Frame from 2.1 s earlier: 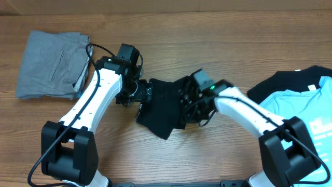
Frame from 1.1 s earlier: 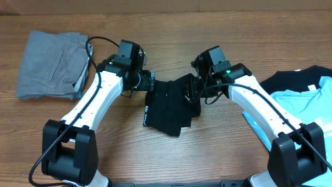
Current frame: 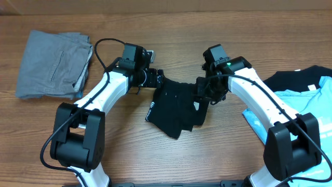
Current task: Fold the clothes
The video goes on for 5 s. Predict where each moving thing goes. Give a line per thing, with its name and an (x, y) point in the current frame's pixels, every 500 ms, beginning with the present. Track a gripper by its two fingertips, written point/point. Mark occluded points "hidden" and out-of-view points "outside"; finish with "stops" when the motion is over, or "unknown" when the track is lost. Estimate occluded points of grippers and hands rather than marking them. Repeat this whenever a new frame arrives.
folded black garment: (176, 107) (175, 108) (175, 109) (178, 111) (181, 113) (144, 72) (98, 34) (59, 49) (56, 55) (53, 61) (51, 65)
robot's left gripper: (146, 78)/(164, 78) (158, 89)/(164, 89) (137, 88)/(152, 83) (157, 100)/(172, 97) (171, 104)/(173, 103) (145, 76)/(147, 75) (79, 29)/(80, 27) (34, 57)/(35, 54) (23, 89)/(31, 72) (13, 74)/(13, 74) (55, 86)/(57, 84)
robot's right gripper: (196, 97)/(205, 98) (185, 98)/(186, 98) (185, 113)/(186, 114) (185, 113)/(186, 113) (185, 114)/(186, 114) (193, 102)/(194, 102) (194, 104)/(195, 104) (195, 106)/(196, 106) stops

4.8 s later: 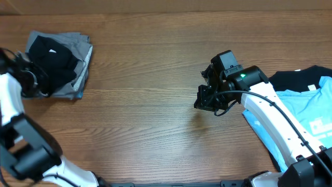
robot's left gripper: (49, 79)/(50, 79) (47, 81)/(52, 77) (54, 88)/(88, 86) (57, 117)/(95, 116) (57, 117)/(94, 116) (56, 117)/(94, 116) (56, 117)/(94, 116) (56, 117)/(94, 116) (56, 117)/(94, 116) (65, 115)/(103, 119) (74, 83)/(112, 95)
robot's right gripper: (195, 107)/(197, 107) (196, 106)/(197, 106) (215, 83)/(224, 80) (222, 102)/(250, 93) (222, 108)/(250, 100) (243, 84)/(275, 78) (234, 110)/(261, 106) (234, 111)/(258, 110) stops

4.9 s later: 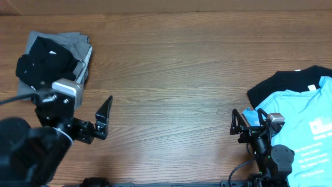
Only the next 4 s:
robot's left gripper: (71, 83)/(110, 95) (89, 105)/(121, 114) (99, 106)/(127, 114) (103, 107)/(130, 115) stops

